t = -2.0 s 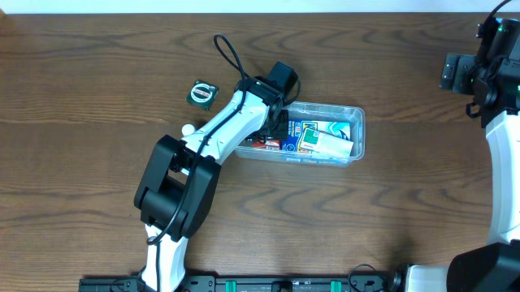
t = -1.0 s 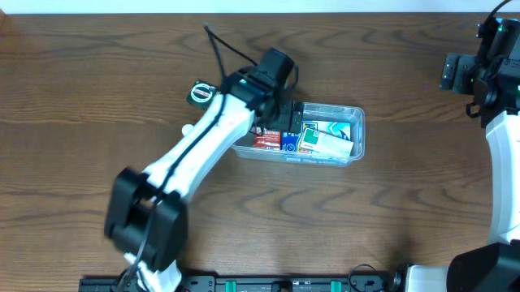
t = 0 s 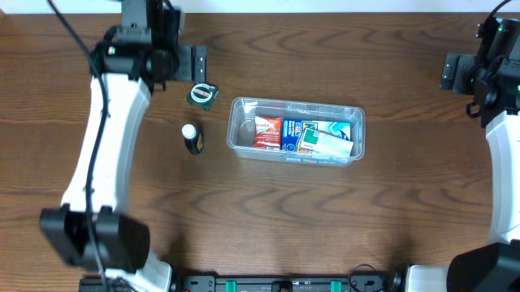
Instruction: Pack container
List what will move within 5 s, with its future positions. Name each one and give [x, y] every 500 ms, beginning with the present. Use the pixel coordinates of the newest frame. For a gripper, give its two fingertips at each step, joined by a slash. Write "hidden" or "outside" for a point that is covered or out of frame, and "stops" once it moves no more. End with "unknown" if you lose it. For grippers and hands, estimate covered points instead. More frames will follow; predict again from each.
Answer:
small dark green box with white ring logo: [202, 95] [202, 95] [202, 95] [202, 95] [202, 95] [202, 95] [202, 95] [202, 98] [198, 94] [204, 90] [237, 102]
robot's left gripper: [160, 57]/[203, 61] [168, 65]/[205, 71] [175, 80]/[209, 87] [178, 86]/[211, 94] [182, 91]/[213, 101] [189, 86]/[219, 99] [195, 90]/[220, 99] [197, 92]/[215, 99] [191, 99]/[210, 104] [179, 83]/[202, 85] [241, 101]/[263, 108]

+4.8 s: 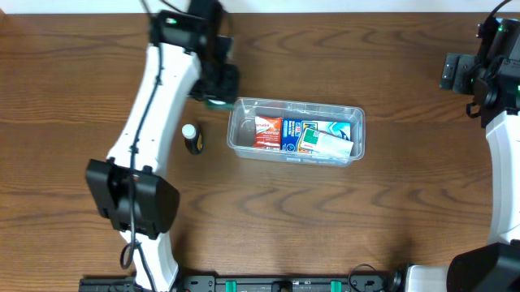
small dark green box with white ring logo: [220, 94] [263, 113] [277, 123] [272, 128] [267, 132] stops
robot's left gripper: [212, 93]/[235, 98] [271, 111]/[293, 120] [271, 124]/[293, 130] [270, 131]/[291, 136] [260, 131]/[281, 135] [262, 128]/[283, 132] [262, 128]/[283, 132] [259, 128]/[286, 134] [257, 128]/[288, 133] [253, 113]/[290, 121] [178, 106]/[221, 107]

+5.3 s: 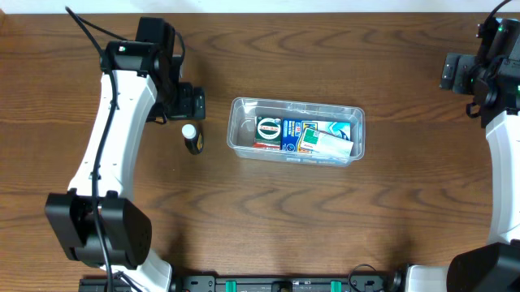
small dark bottle with white cap: [193, 139] [193, 139] [193, 139] [193, 139] [193, 139] [193, 139] [193, 137] [191, 132] hidden hidden [242, 122]
robot's left gripper: [159, 114]/[201, 114] [166, 127]/[205, 128] [175, 131]/[205, 133] [180, 130]/[203, 130] [184, 129]/[203, 129] [188, 135]/[201, 134] [190, 134]/[198, 133] [187, 115]/[196, 115] [227, 102]/[236, 104] [240, 105]/[249, 107] [242, 115]/[251, 116]

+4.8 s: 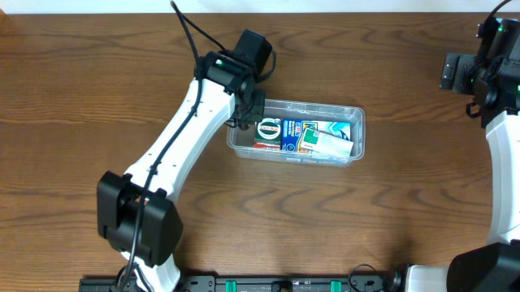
small dark bottle with white cap: [241, 119] [242, 125] [243, 131] stops
robot's left gripper: [242, 112]/[250, 113] [243, 119]/[251, 120] [241, 125]/[254, 126] [239, 126]/[254, 128] [218, 104]/[254, 108] [180, 119]/[233, 127] [165, 147]/[216, 152] [134, 165]/[181, 158] [123, 159]/[167, 150] [123, 161]/[164, 154] [130, 170]/[171, 163]

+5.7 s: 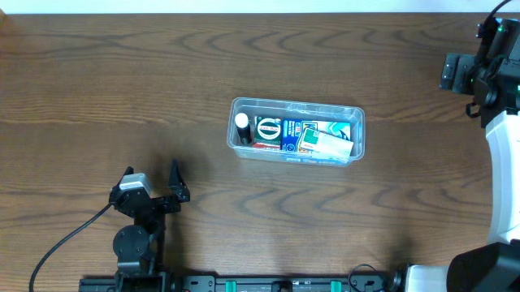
robot's right gripper: [455, 65]/[506, 72] [455, 65]/[506, 72] [455, 65]/[506, 72] [423, 49]/[482, 47] [426, 92]/[497, 87] [397, 140]/[454, 136] [376, 159]/[427, 150] [367, 165]/[414, 154] [363, 169]/[407, 159] stops

